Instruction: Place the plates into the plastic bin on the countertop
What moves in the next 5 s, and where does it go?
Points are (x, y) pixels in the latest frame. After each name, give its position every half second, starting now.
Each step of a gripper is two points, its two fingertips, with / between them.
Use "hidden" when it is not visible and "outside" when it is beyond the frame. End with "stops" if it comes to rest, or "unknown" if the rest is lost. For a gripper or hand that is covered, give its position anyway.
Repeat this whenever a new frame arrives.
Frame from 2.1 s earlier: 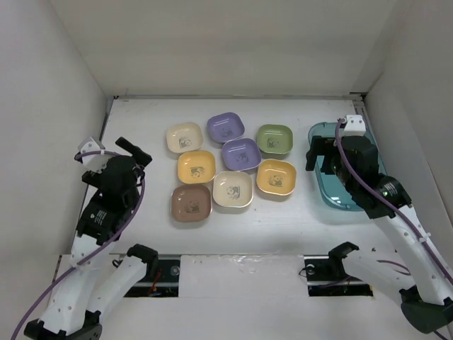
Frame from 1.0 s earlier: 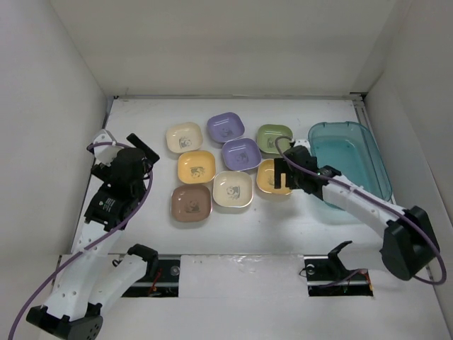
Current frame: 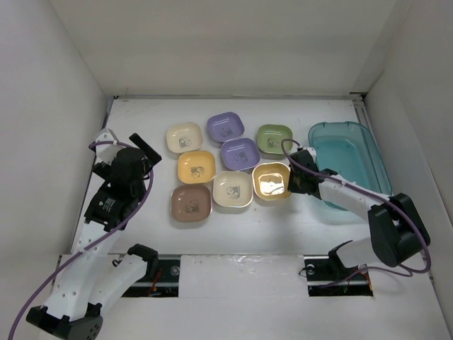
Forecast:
yellow plate: (273, 181) (278, 178) (313, 140) (338, 145) (336, 154) stops
green plate: (275, 140) (275, 140) (275, 140) (275, 140) (275, 140) (275, 140) (275, 139) (275, 136) (279, 118) (331, 107) (332, 125)
robot's left gripper: (124, 166)/(148, 147) (124, 166)/(148, 147) (124, 166)/(149, 147) (127, 164)/(152, 147) (131, 163)/(157, 146) (134, 162)/(159, 146) (136, 162)/(162, 147) (138, 162)/(163, 147) (137, 162)/(163, 147) (138, 162)/(163, 147) (141, 161)/(167, 148)
robot's right gripper: (291, 187)/(292, 187) (298, 184)/(298, 184) (332, 152)/(332, 152) (352, 157)/(353, 158) (310, 125)/(332, 135) (274, 131)/(294, 133) (281, 133)/(301, 135) (286, 139)/(293, 140) (289, 121)/(289, 121) (347, 113)/(347, 113) (355, 154)/(355, 154)

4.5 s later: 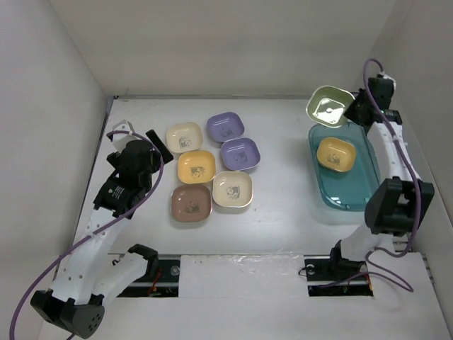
green plate: (331, 107) (332, 125) (333, 142) (333, 154) (333, 154) (333, 154) (333, 154) (333, 154) (333, 154) (333, 154) hidden
purple plate: (241, 154) (241, 154) (241, 154) (241, 154) (241, 154) (251, 148) (279, 133) (338, 129) (335, 153) (335, 153) hidden
robot's left gripper: (138, 162)/(163, 147) (141, 161)/(167, 148) (144, 159)/(170, 147) (146, 160)/(172, 148) (146, 160)/(173, 149) (146, 160)/(173, 149) (146, 160)/(173, 149) (147, 160)/(173, 149) (155, 168)/(181, 158) (155, 167)/(180, 156) (151, 165)/(177, 155)
robot's right gripper: (347, 113)/(347, 113) (355, 154)/(355, 154) (351, 151)/(356, 155) (286, 121)/(309, 122) (252, 151)/(269, 147) (262, 153)/(267, 152) (287, 142)/(287, 142) (358, 142)/(358, 142) (335, 134)/(355, 146) (246, 134)/(266, 132) (239, 125)/(257, 125)

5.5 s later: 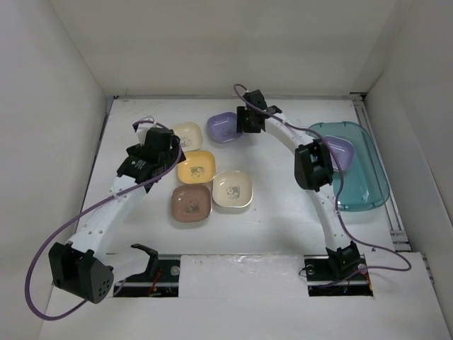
purple plate: (226, 127) (248, 129) (330, 114) (341, 141) (335, 152) stops
cream plate: (233, 189) (233, 189) (233, 189) (233, 189) (233, 189) (234, 188) (235, 186) (272, 170) (340, 138) (338, 150) (336, 151)
robot's left gripper: (150, 164)/(176, 154) (151, 165)/(177, 155) (157, 164)/(183, 155) (162, 164)/(188, 157) (162, 163)/(188, 156) (142, 168)/(167, 154) (139, 168)/(165, 153) (139, 168)/(164, 154) (145, 168)/(171, 155) (151, 166)/(177, 155) (146, 172)/(171, 159)
robot's right gripper: (238, 131)/(249, 131) (264, 130)/(264, 130) (347, 131)/(347, 131) (356, 155)/(356, 155) (328, 131)/(348, 144) (244, 170)/(266, 168) (246, 187)/(256, 186) (282, 166)/(282, 166) (364, 135)/(364, 135) (348, 133)/(369, 145) (238, 149)/(259, 145)

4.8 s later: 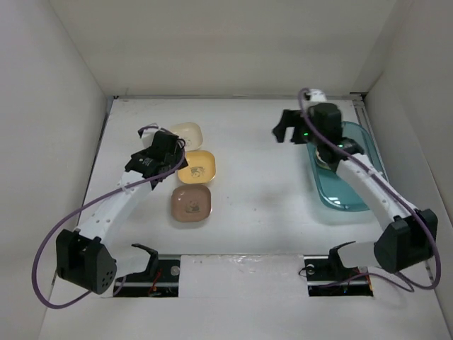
yellow plate: (197, 167) (197, 167) (230, 154) (286, 134) (332, 131) (337, 148) stops
brown plate: (191, 203) (191, 203) (191, 203) (191, 203) (191, 203) (191, 203) (191, 203) (202, 197) (271, 140) (327, 129) (339, 143)
robot's left gripper: (153, 173)/(178, 162) (138, 173)/(162, 158) (137, 172)/(161, 156) (138, 171)/(163, 156) (140, 168)/(166, 154) (142, 167)/(167, 154) (135, 171)/(159, 155) (130, 172)/(154, 155) (130, 171)/(154, 154) (135, 168)/(160, 152) (141, 168)/(166, 153)
robot's right gripper: (275, 130)/(297, 129) (208, 163)/(227, 159) (230, 161)/(230, 161) (304, 125)/(304, 125) (354, 137)/(354, 137) (321, 123)/(345, 129) (218, 172)/(240, 167) (208, 204)/(217, 201) (273, 148)/(273, 148) (362, 131)/(362, 131) (334, 128)/(358, 135)

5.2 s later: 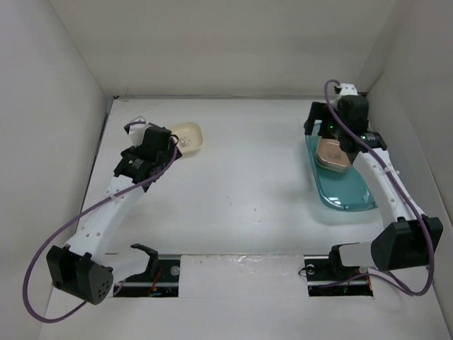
cream plate: (184, 138) (184, 138) (185, 139) (214, 146) (248, 155) (241, 150) (279, 138) (347, 143) (341, 147) stops
robot's left gripper: (146, 166)/(171, 151) (162, 160)/(178, 146) (171, 156)/(174, 153) (196, 150)/(197, 150) (224, 156)/(225, 156) (219, 153)/(220, 153) (210, 155)/(236, 145) (188, 162)/(215, 151) (181, 170)/(209, 160) (181, 171)/(209, 162) (144, 167)/(172, 153)
robot's right gripper: (306, 124)/(330, 126) (262, 150)/(282, 144) (264, 153)/(284, 145) (251, 153)/(272, 148) (250, 149)/(270, 147) (256, 149)/(257, 149) (297, 138)/(297, 138) (366, 155)/(366, 155) (359, 154)/(363, 162) (339, 115)/(360, 130) (318, 153)/(348, 148)

